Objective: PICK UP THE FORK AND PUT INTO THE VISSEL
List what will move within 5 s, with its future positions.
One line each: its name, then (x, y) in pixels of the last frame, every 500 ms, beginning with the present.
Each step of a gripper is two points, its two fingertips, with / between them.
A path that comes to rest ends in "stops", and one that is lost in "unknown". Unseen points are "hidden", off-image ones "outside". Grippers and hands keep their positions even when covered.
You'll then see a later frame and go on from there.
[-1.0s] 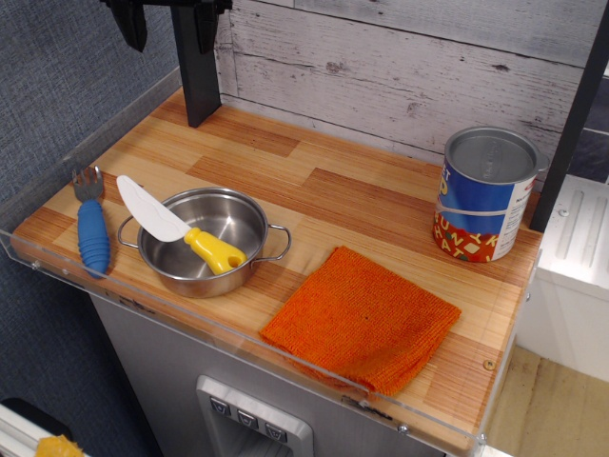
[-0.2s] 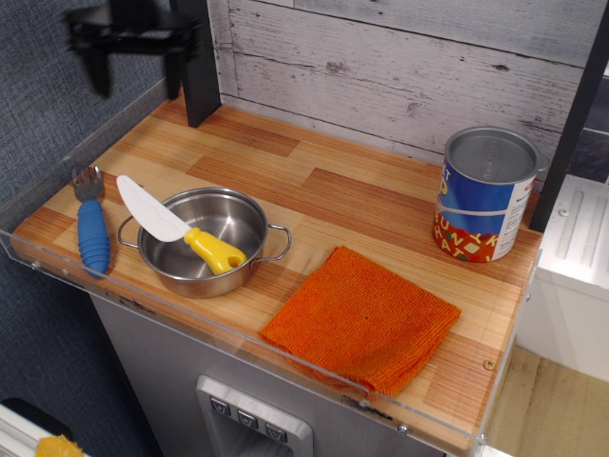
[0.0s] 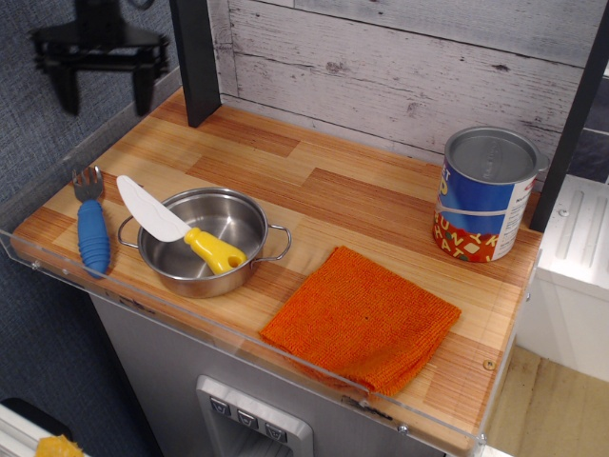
blue-handled fork: (92, 225) (92, 225) (92, 225) (92, 225) (92, 225) (92, 225) (92, 225) (89, 223) (65, 189) (54, 149) (108, 172)
black robot gripper: (72, 115)/(143, 115) (33, 156)/(106, 151) (21, 187)/(96, 177) (23, 206)/(96, 193) (35, 222)/(103, 202) (50, 228)/(115, 207) (71, 230)/(110, 215) (72, 225)/(106, 215) (53, 197)/(89, 187) (39, 149)/(80, 140) (98, 165)/(139, 160)

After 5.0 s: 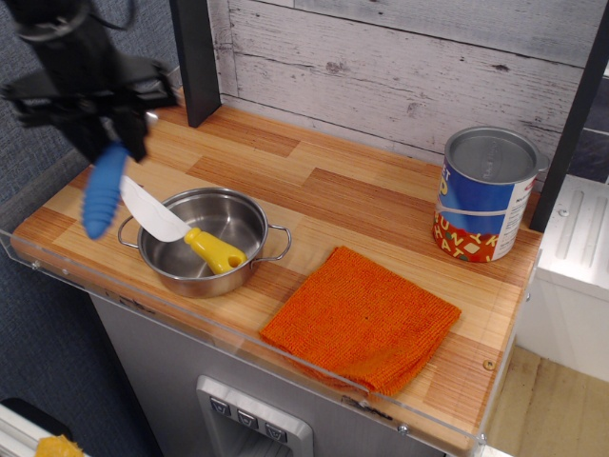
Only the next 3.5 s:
blue-handled fork: (108, 172) (199, 214) (290, 256) (335, 281) (363, 293) (362, 297) (355, 303) (355, 303)
black robot gripper: (98, 165)/(139, 160) (189, 205)/(230, 200) (280, 245)/(321, 240) (317, 272)/(359, 267) (344, 288)/(383, 281) (330, 276)/(383, 264) (302, 253)/(377, 233) (262, 202)/(344, 189)

